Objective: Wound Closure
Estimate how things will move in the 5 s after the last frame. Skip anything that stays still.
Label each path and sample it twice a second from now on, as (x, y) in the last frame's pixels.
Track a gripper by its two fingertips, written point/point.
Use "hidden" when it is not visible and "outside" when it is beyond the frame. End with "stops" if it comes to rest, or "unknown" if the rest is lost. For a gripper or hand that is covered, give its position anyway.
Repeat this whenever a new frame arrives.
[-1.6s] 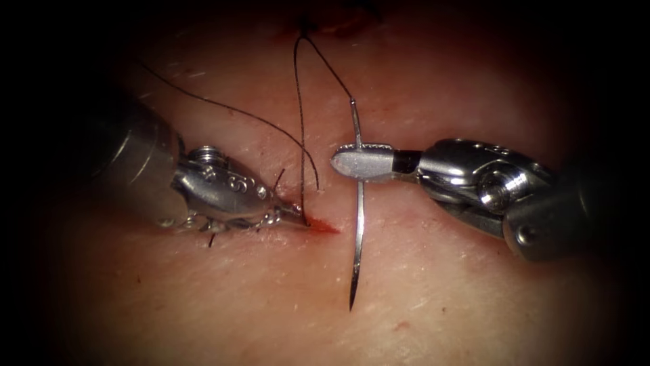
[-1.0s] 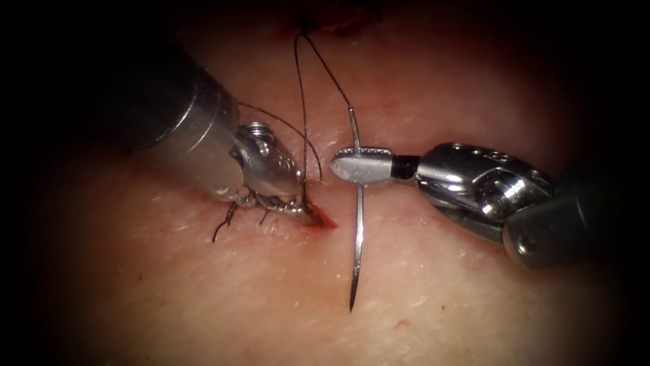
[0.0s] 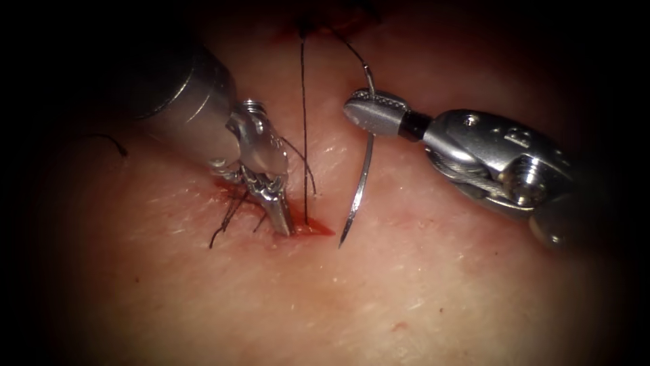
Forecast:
curved metal suture needle: (368, 157) (338, 159) (308, 161) (306, 172) (304, 184) (312, 189) (323, 193) (330, 195) (329, 194) (325, 188) (315, 192)
black suture thread: (296, 112) (275, 122) (254, 132) (252, 140) (249, 142) (250, 140) (254, 137) (258, 134) (263, 132) (267, 129) (260, 135)
left gripper: (294, 233)/(284, 236) (288, 236)/(279, 239) (283, 239)/(274, 242) (281, 240)/(272, 243) (264, 214)/(256, 219) (265, 234)/(258, 241) (271, 268)/(266, 277) (276, 291)/(273, 301) (279, 298)/(276, 307) (279, 300)/(275, 310) (273, 301)/(269, 312)
right gripper: (343, 109)/(350, 98) (309, 117)/(318, 102) (275, 126)/(286, 107) (273, 135)/(284, 117) (269, 149)/(280, 130) (282, 151)/(292, 136) (299, 151)/(309, 139) (308, 153)/(317, 143) (306, 156)/(314, 148) (304, 153)/(309, 147) (292, 158)/(297, 153)

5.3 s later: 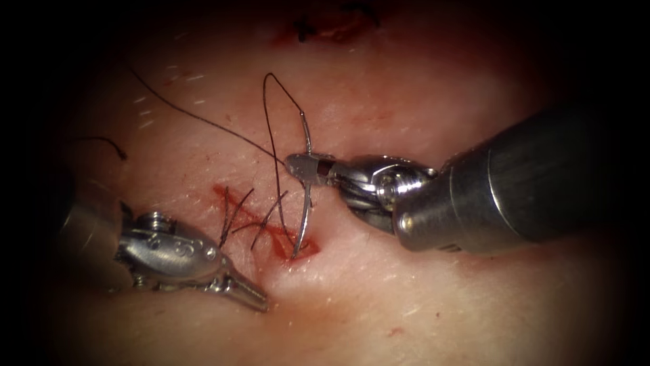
curved metal suture needle: (308, 195) (315, 201) (304, 220) (278, 255) (279, 258) (289, 249) (296, 241) (290, 250) (267, 297) hidden hidden
black suture thread: (256, 141) (264, 143) (277, 138) (307, 124) (280, 153) (258, 176) (258, 171) (247, 169) (233, 180) (257, 142) (305, 111)
left gripper: (268, 302)/(264, 312) (261, 300)/(257, 310) (258, 299)/(254, 308) (259, 295)/(254, 305) (255, 271)/(251, 288) (265, 248)/(255, 305) (293, 258)/(289, 292) (286, 283)/(283, 305) (238, 323)/(227, 349) (223, 128)/(217, 146) outside
right gripper: (284, 164)/(288, 159) (294, 170)/(297, 165) (283, 188)/(286, 182) (256, 217)/(260, 211) (268, 223)/(291, 206) (317, 210)/(350, 181) (330, 208)/(361, 176) (334, 210)/(363, 177) (332, 212)/(362, 179) (332, 214)/(362, 180) (335, 221)/(366, 180)

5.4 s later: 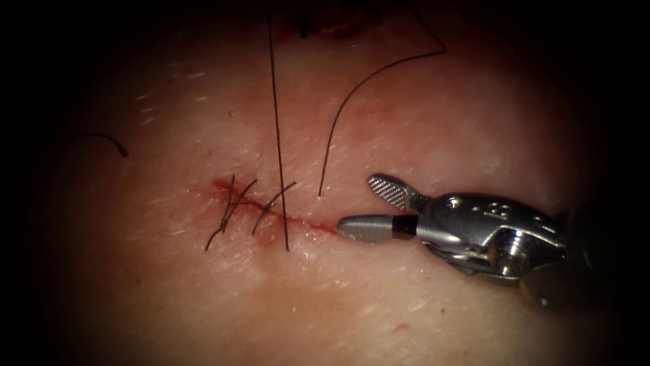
curved metal suture needle: hidden hidden hidden hidden hidden (199, 109) (178, 138) (171, 129) (185, 99) (200, 68) (212, 41)
black suture thread: (319, 105) (323, 106) (320, 111) (312, 136) (302, 165) (277, 212) (193, 232) (183, 230) (183, 215) (183, 201) (182, 187)
left gripper: outside outside outside outside outside (173, 167)/(178, 198) (149, 195)/(155, 227) (148, 179)/(154, 205) (164, 144)/(169, 170) (180, 108)/(183, 134) (194, 77)/(196, 101)
right gripper: (336, 227)/(369, 179) (327, 238)/(356, 187) (285, 271)/(306, 205) (281, 305)/(296, 255) (286, 339)/(294, 314) outside outside (313, 315)/(333, 233) (311, 281)/(326, 224) (310, 247)/(319, 215) (310, 221)/(315, 209)

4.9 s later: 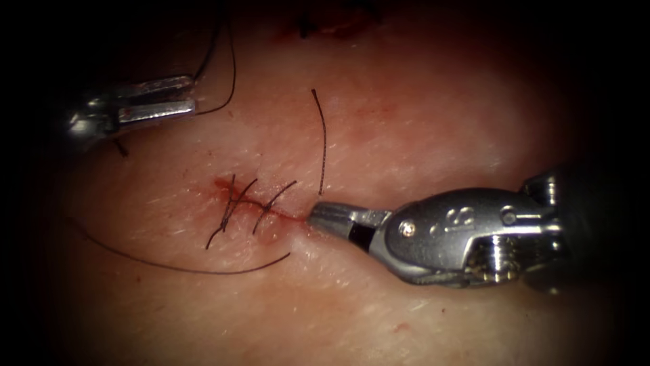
curved metal suture needle: (211, 44) (214, 32) (211, 13) (201, 60) (176, 127) (171, 140) (171, 140) (171, 140) (168, 140) (153, 143) (142, 142)
black suture thread: (183, 189) (180, 180) (178, 166) (184, 159) (199, 166) (202, 168) stops
left gripper: (193, 80)/(195, 106) (200, 65)/(202, 84) (197, 24)/(201, 39) (183, 22)/(181, 45) outside outside (113, 189)/(109, 306) (120, 193)/(100, 286) (118, 191)/(89, 261) (100, 181)/(88, 212) (101, 184)/(99, 191)
right gripper: (309, 220)/(314, 207) (314, 227)/(320, 215) (317, 237)/(323, 226) (310, 260)/(328, 221) (308, 272)/(328, 224) stops

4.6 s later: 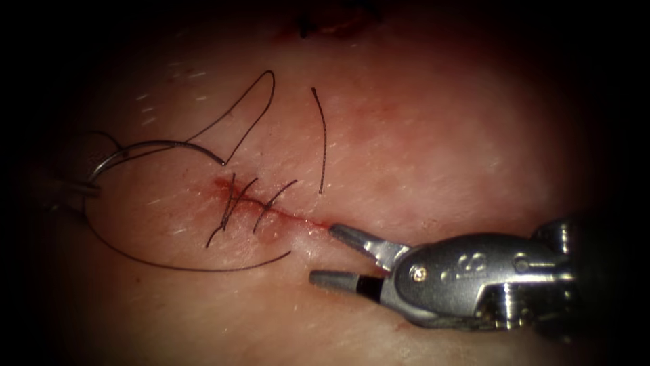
curved metal suture needle: (150, 144) (140, 141) (137, 137) (142, 140) (146, 143) (150, 145) stops
black suture thread: (200, 172) (204, 168) (213, 174) (238, 163) (263, 152) (287, 141) (272, 139) (267, 141) (264, 144) (262, 146) (258, 146)
left gripper: (99, 187)/(97, 194) (102, 183)/(100, 190) (110, 182)/(107, 195) (177, 164)/(174, 179) (244, 147)/(241, 163) (311, 129)/(308, 146) (286, 180)/(283, 191) (262, 195)/(259, 207) (258, 214)/(255, 228) (255, 232)/(252, 248) (252, 227)/(249, 243)
right gripper: (310, 277)/(330, 228) (311, 276)/(332, 227) (299, 235)/(321, 185) (271, 234)/(287, 196) (244, 233)/(253, 207) (216, 232)/(219, 218) (218, 236)/(222, 222) (220, 184)/(230, 171) (224, 194)/(253, 159) (228, 204)/(276, 147) (248, 232)/(283, 170)

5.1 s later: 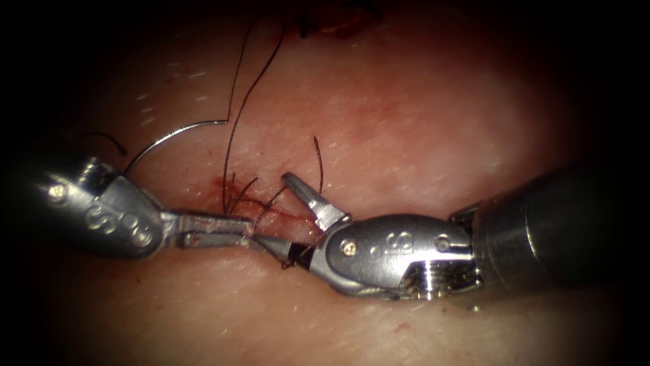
curved metal suture needle: (153, 144) (151, 146) (151, 146) (151, 146) (151, 146) (151, 146) (151, 151) (141, 168) (140, 178) (150, 172) (171, 153)
black suture thread: (257, 145) (259, 156) (281, 146) (282, 147) (282, 148) (277, 149) (270, 165) (264, 177) (257, 169) (251, 149) (257, 160)
left gripper: (252, 225)/(249, 241) (234, 141)/(214, 273) (177, 127)/(172, 247) (221, 87)/(239, 155) (278, 85)/(300, 126) (302, 111)/(304, 119) (252, 122)/(253, 132) (235, 131)/(235, 142) (243, 90)/(243, 102) (251, 15)/(249, 21) (300, 20)/(299, 30)
right gripper: (253, 238)/(283, 176) (221, 244)/(262, 181) (222, 245)/(262, 183) (224, 247)/(265, 185) (226, 248)/(267, 184) (227, 249)/(269, 185) (261, 227)/(306, 165) (268, 210)/(316, 152) (233, 213)/(280, 156) (194, 239)/(235, 179) (184, 250)/(222, 187)

